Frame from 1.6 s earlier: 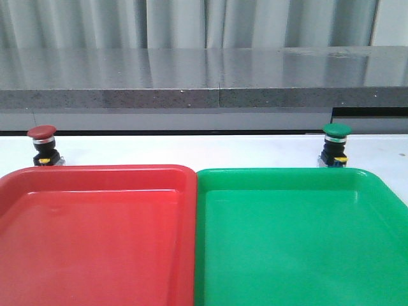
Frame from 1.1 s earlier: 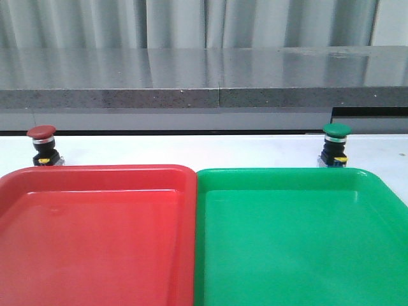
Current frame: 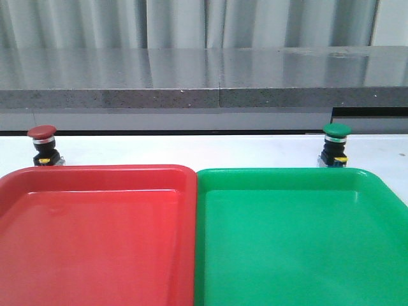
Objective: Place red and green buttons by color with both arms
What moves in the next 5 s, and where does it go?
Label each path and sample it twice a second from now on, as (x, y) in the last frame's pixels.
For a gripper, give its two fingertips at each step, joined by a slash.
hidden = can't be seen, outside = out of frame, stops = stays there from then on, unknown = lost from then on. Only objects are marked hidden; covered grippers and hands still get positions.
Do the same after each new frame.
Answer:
red push button: (45, 147) (45, 147) (45, 147) (45, 147) (45, 147) (45, 147) (41, 135) (45, 129) (57, 132) (70, 158) (82, 189)
robot's left gripper: outside outside outside outside/(6, 51) (14, 117)/(58, 113) (34, 150)/(76, 148) (46, 146)/(66, 145) (25, 93)/(48, 90) (50, 126)/(75, 121) (68, 163)/(92, 160) (82, 183)/(106, 180)

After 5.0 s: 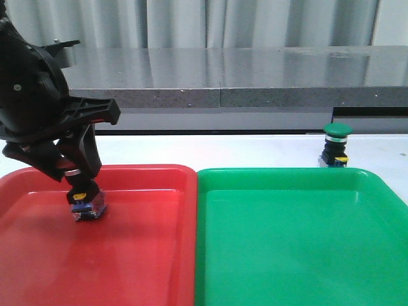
robot's left gripper: (82, 183)/(106, 180) (72, 185)/(117, 180) (69, 137)/(115, 130) outside/(39, 43) outside outside stops

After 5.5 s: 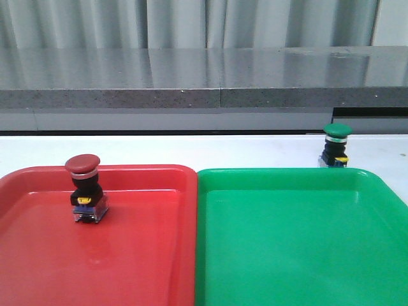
green push button: (335, 147) (335, 147) (335, 147) (335, 147) (335, 147) (335, 147) (335, 147) (335, 147) (335, 147) (324, 159) (313, 171)
robot's right gripper: outside outside outside outside outside outside (336, 85)/(384, 90) (312, 131)/(354, 135) (318, 139)/(342, 141) (313, 92)/(338, 94) (286, 148)/(313, 152)

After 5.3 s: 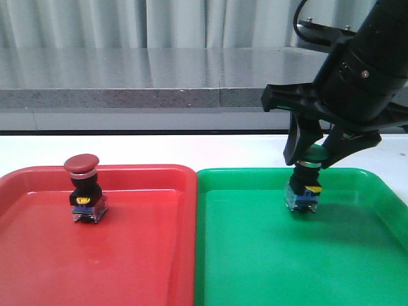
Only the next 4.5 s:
green push button: (306, 178) (305, 187) stops
robot's right gripper: (285, 162)/(313, 166) (285, 174)/(312, 178) (280, 151)/(325, 158) (309, 62)/(357, 64) outside outside stops

